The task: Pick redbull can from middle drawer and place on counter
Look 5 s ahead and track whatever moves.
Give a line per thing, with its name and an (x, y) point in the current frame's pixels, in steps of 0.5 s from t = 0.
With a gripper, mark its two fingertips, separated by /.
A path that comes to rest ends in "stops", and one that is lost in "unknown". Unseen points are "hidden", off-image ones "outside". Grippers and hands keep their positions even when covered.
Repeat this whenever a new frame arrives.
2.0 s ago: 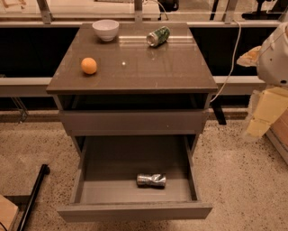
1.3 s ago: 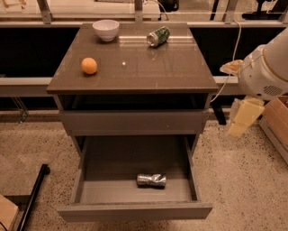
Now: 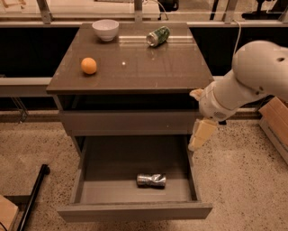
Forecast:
robot gripper: (190, 93)/(191, 148) (181, 105)/(182, 157) (172, 117)/(172, 165) (169, 122)/(167, 168) (168, 125)/(167, 170) (165, 131)/(161, 176) (159, 137)/(154, 179) (153, 143)/(148, 183) (149, 151)/(144, 187) (147, 157)/(141, 189) (145, 165)/(140, 189)

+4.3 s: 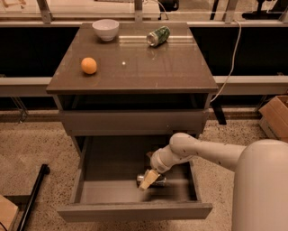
silver redbull can: (151, 180) (151, 180) (151, 182) (150, 184) (150, 186) (161, 173) (173, 160) (188, 140) (201, 111) (204, 87) (205, 79)
robot gripper: (147, 154)/(141, 189) (145, 162)/(140, 189) (144, 168)/(140, 189) (142, 173)/(139, 189) (141, 178)/(139, 189) (151, 163)/(149, 176) (162, 148)/(159, 163) (175, 128)/(171, 144) (185, 99)/(184, 119) (189, 76)/(188, 96) (189, 68)/(188, 89)

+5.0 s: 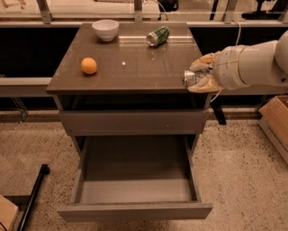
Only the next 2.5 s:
silver redbull can: (205, 79) (199, 80) (189, 73) (172, 65) (163, 56) (156, 48)
robot gripper: (189, 68)/(188, 89) (185, 69)/(182, 89) (177, 62)/(172, 81) (162, 54)/(158, 73) (153, 46)/(149, 64) (148, 38)/(144, 56)

